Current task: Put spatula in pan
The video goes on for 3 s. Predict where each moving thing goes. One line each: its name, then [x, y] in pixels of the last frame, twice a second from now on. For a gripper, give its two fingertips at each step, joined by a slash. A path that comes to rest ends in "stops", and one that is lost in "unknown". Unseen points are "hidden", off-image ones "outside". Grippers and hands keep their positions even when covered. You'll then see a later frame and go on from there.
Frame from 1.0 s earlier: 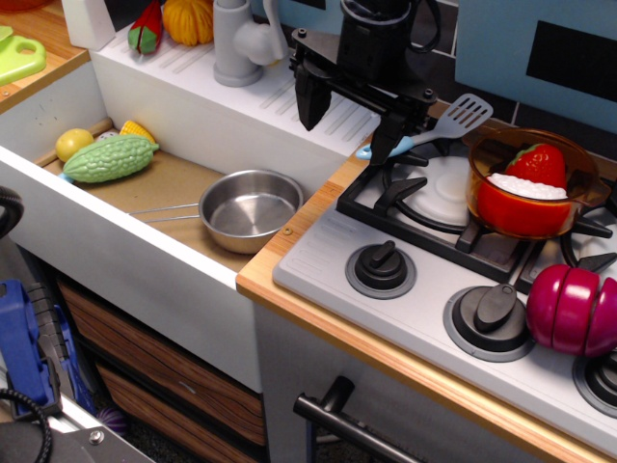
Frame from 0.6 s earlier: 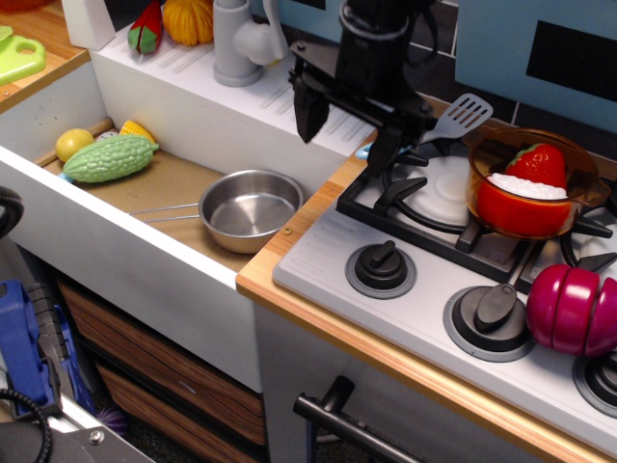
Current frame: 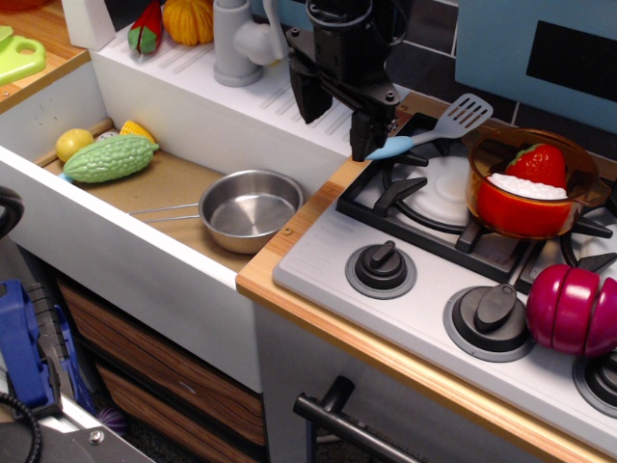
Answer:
grey spatula with blue handle: [436, 128] [436, 128] [434, 126] [407, 118] [352, 123] [291, 132] [229, 141]
black robot gripper: [308, 123]/[360, 161] [328, 131]/[376, 168] [356, 150]/[385, 176] [340, 159]/[365, 176] [297, 173]/[324, 185] [246, 188]/[277, 196] [196, 203]/[230, 207]

